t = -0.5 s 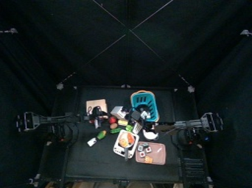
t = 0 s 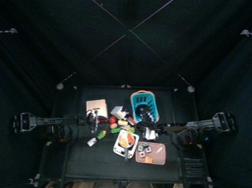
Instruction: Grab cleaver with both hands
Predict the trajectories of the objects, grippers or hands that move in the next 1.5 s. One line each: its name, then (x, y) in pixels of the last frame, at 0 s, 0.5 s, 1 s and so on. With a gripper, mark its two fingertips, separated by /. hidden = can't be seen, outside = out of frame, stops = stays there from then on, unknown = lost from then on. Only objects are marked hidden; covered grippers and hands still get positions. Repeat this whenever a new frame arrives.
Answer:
toy cleaver: (130, 128) (128, 133) stops
robot's left gripper: (110, 120)/(109, 128) (114, 130)/(112, 138) (120, 130)/(118, 138) (120, 129)/(119, 137)

